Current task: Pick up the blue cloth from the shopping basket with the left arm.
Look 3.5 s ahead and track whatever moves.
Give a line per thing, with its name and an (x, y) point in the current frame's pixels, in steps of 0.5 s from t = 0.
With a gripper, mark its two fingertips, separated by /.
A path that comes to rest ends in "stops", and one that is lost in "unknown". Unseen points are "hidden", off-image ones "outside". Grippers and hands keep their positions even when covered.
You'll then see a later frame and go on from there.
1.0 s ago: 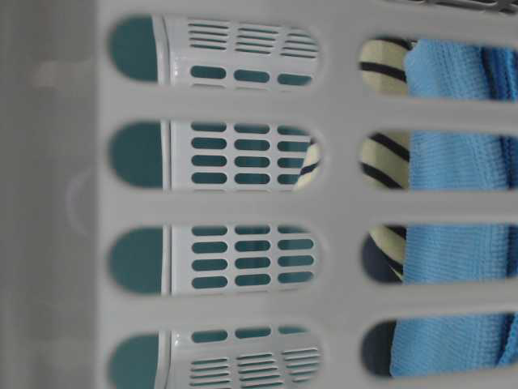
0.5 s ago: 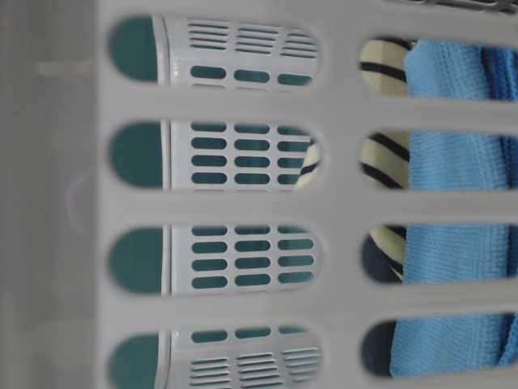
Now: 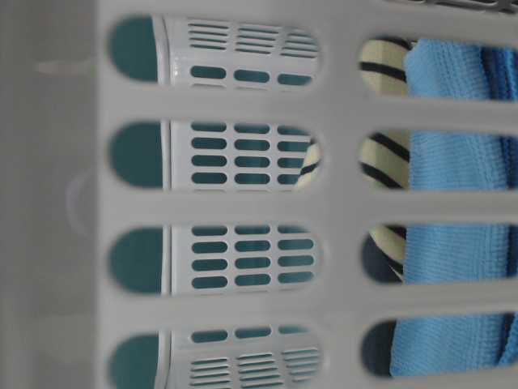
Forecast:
blue cloth: (464, 211) (464, 211) (465, 211) (464, 213) (381, 198) (74, 109) hidden hidden
robot gripper: outside outside (380, 241)/(353, 214) (499, 241)/(482, 222) (457, 254)/(455, 239) outside outside outside

